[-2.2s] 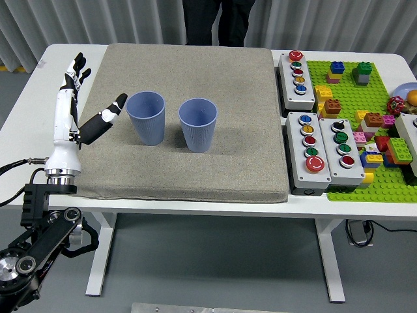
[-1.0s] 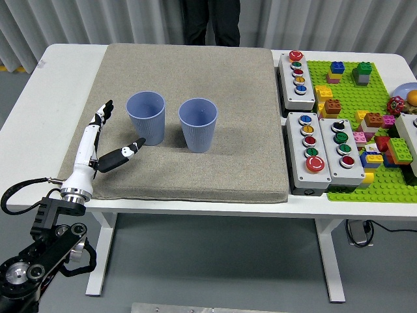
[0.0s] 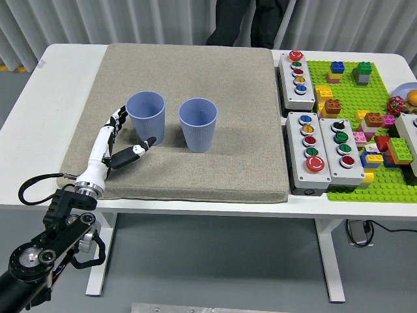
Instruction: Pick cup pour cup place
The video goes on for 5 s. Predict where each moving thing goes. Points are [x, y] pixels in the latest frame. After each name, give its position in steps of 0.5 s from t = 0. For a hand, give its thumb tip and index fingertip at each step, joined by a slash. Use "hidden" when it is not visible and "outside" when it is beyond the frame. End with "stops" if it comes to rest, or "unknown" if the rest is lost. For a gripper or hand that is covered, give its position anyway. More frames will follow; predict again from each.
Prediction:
left robot hand: [154, 139]/[130, 105] [159, 133]/[134, 101] [161, 131]/[137, 100] [163, 129]/[140, 100] [164, 127]/[143, 101] [165, 125]/[145, 101] [167, 124]/[148, 103] [168, 124]/[150, 105] [169, 125]/[152, 107] stops
human hand: outside outside outside outside outside outside outside outside [68, 21]/[64, 26] [47, 61]/[36, 66] [42, 62]/[35, 67]

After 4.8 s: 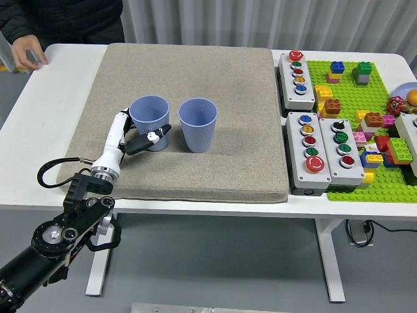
blue ribbed plastic cup: [151, 122] [147, 118] [139, 93] [155, 81] [164, 77] [164, 74] [166, 72] [169, 72] [173, 73] [175, 74] [176, 76]
left robot hand: [170, 127]/[155, 110] [167, 122]/[151, 105] [159, 102]/[143, 77] [173, 100]/[161, 64] [180, 98]/[172, 57] [178, 95]/[175, 53] [179, 92]/[178, 50] [181, 93]/[181, 50] [184, 94]/[184, 51] [185, 95]/[187, 52] [185, 96]/[188, 54]
human hand: [46, 63]/[38, 67] [35, 61]/[31, 67] [40, 59]/[36, 66] [38, 60]/[36, 66] [38, 60]/[36, 65] [38, 61]/[36, 66] [37, 62]/[35, 67] [37, 62]/[35, 67] [34, 59]/[31, 65] [59, 37]/[54, 44] [104, 12]/[97, 15]

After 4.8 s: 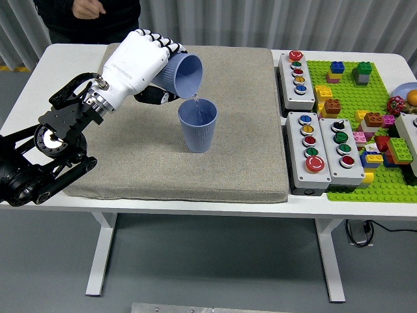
blue ribbed plastic cup: [175, 74] [178, 78] [176, 75] [174, 74] [175, 74] [176, 73] [176, 73] [176, 73] [176, 74] [170, 66] [159, 52]
left robot hand: [184, 95]/[186, 52] [186, 98]/[190, 56] [184, 95]/[188, 53] [183, 94]/[187, 52] [183, 94]/[187, 53] [184, 93]/[188, 52] [184, 93]/[189, 52] [184, 94]/[189, 53] [184, 95]/[188, 54] [180, 87]/[182, 45] [175, 73]/[165, 30]

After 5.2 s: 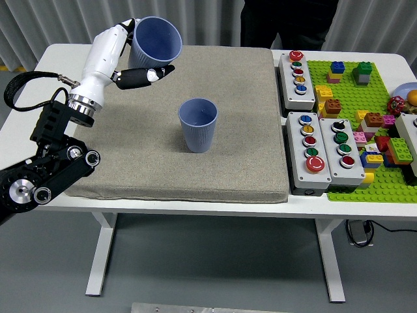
blue ribbed plastic cup: [154, 47] [121, 61] [131, 89] [131, 110] [132, 119] [133, 121] [133, 121] [132, 121] [130, 121] stops
left robot hand: [173, 67]/[156, 25] [143, 63]/[117, 47] [154, 95]/[130, 76] [153, 115]/[131, 98] [154, 124]/[133, 107] [155, 127]/[133, 109] [155, 128]/[127, 102] [145, 127]/[111, 98] [101, 104]/[72, 81] [73, 84]/[62, 70] [75, 80]/[73, 68]

